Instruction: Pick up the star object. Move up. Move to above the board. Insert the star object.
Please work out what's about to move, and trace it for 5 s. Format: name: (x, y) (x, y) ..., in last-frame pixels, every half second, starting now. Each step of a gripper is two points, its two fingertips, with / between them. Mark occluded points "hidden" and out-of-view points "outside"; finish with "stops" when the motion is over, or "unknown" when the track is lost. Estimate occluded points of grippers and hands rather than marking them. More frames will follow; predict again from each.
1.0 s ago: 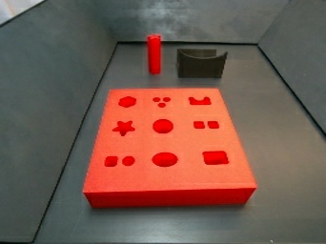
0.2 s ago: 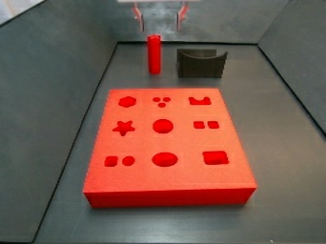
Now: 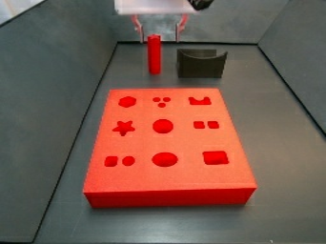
red star peg: (154, 54) (159, 54) (160, 51) (161, 46) (161, 34) (167, 12) (172, 1) hidden hidden hidden hidden
gripper: (176, 41)/(146, 42) (167, 52)/(154, 53) (168, 51)/(155, 52) (169, 50)/(156, 50) (170, 32)/(156, 33) (176, 7)/(161, 7) outside outside outside outside outside

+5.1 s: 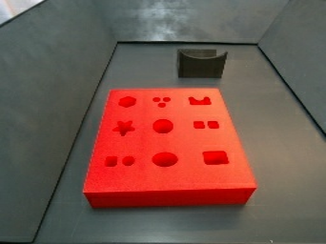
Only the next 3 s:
red star peg: hidden (160, 2) (150, 27) (136, 63) (110, 95) (112, 101) (117, 102)
gripper: outside outside (166, 22)/(137, 21) (153, 61)/(126, 61) (127, 88)/(101, 91) (125, 95)/(101, 100) (130, 96)/(106, 101)

